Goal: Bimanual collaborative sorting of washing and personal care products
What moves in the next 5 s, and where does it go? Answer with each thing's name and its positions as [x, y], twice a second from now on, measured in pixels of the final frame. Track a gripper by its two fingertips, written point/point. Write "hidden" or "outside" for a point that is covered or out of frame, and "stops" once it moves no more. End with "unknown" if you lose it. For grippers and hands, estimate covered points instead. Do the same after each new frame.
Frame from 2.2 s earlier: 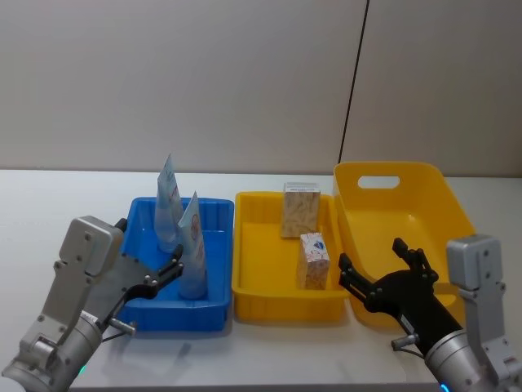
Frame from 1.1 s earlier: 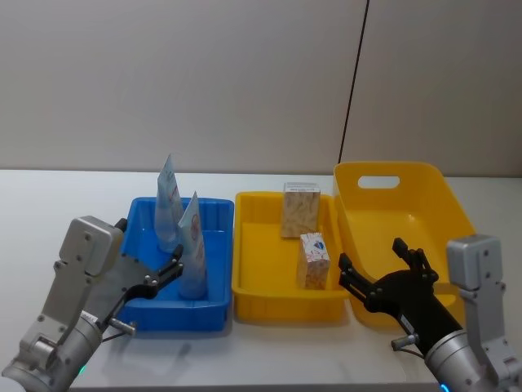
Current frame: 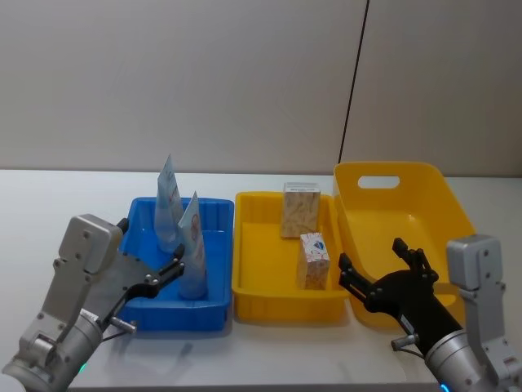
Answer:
light blue tube with red logo: [192, 249] [192, 249] [192, 249] [192, 249] [192, 249] [192, 248] [192, 247] [192, 236] [197, 201] [218, 177] [242, 187]
robot's left gripper: [128, 222]/[180, 248] [150, 228]/[199, 252] [166, 236]/[212, 256] [164, 232]/[208, 249] [171, 229]/[213, 243] [180, 229]/[212, 239] [190, 231]/[203, 236] [191, 224]/[203, 228] [194, 182]/[206, 186] [221, 159]/[232, 165] [252, 173]/[261, 180]

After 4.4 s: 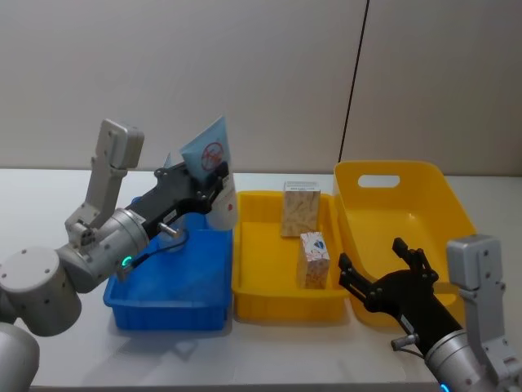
light blue tube with red logo: [214, 175] [237, 185] [257, 194] [261, 197] [263, 198] [263, 198] [262, 199] [262, 200] [277, 197] [338, 174] [418, 159]
robot's left gripper: [214, 160]/[225, 166] [247, 170]/[257, 176] [262, 179]/[271, 186] [266, 181]/[275, 189] [268, 182]/[276, 190] [268, 182]/[276, 190] [268, 182]/[276, 190] [267, 180]/[281, 192] [260, 174]/[288, 198] stops
robot's right gripper: [342, 256]/[395, 240] [342, 256]/[394, 240] [321, 254]/[373, 236] [291, 254]/[340, 232] [261, 243]/[308, 216] [238, 234]/[283, 204] [238, 226]/[268, 205] [242, 221]/[260, 208] [264, 212]/[278, 203] [324, 186]/[337, 181] [402, 173]/[416, 171]

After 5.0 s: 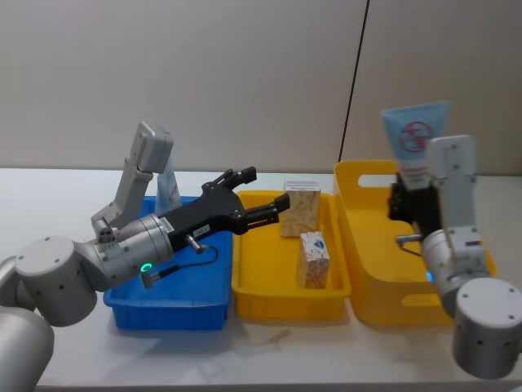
light blue tube with red logo: [418, 159] [451, 184] [483, 209] [474, 239] [465, 261] [455, 250] [446, 242] [439, 246] [431, 251] stops
robot's right gripper: [402, 173]/[416, 171] [456, 202]/[470, 202] [462, 226]/[481, 226] [452, 232]/[497, 234] [447, 234]/[502, 237] [444, 228]/[499, 231] [424, 207]/[479, 211] [417, 205]/[471, 209] [419, 191]/[473, 198] [420, 161]/[476, 169] [421, 152]/[478, 159]

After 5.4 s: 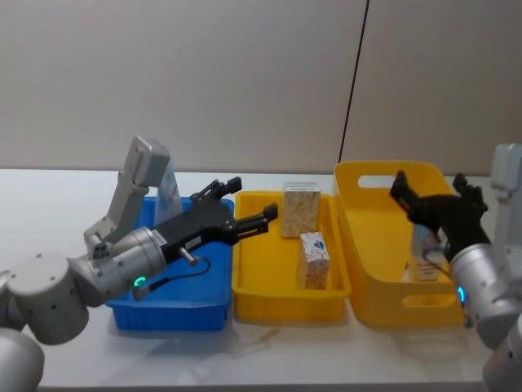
robot's left gripper: [243, 183]/[277, 210] [214, 198]/[253, 225] [183, 210]/[227, 237] [150, 219]/[199, 245] [127, 222]/[180, 249] stops
robot's right gripper: [399, 173]/[456, 174] [362, 222]/[416, 212] [341, 256]/[394, 240] [342, 256]/[394, 240] [342, 256]/[395, 240] [332, 251]/[384, 237] [302, 243]/[353, 232] [285, 244]/[334, 234] [280, 246]/[328, 236] [288, 252]/[336, 243] [295, 257]/[335, 250]

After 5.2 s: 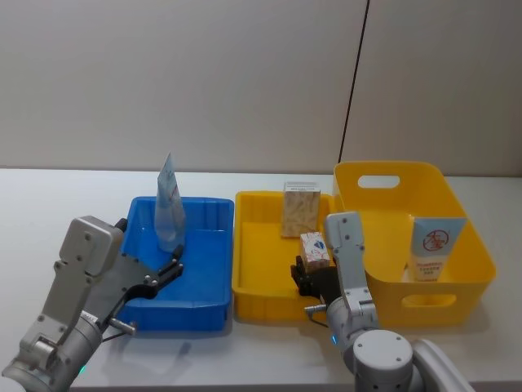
pink and white soap box: [313, 261] [315, 261] [310, 240] [323, 200] [361, 167] [391, 177] [400, 195] [399, 218] [383, 257] stops
robot's right gripper: [299, 258]/[333, 251] [308, 258]/[325, 254] [303, 237]/[319, 234] [316, 188]/[333, 187] [366, 157]/[385, 158] [389, 173]/[408, 173] [395, 193]/[413, 193] [389, 200]/[420, 198] [377, 204]/[432, 200] [377, 188]/[433, 186] [377, 178]/[434, 178]

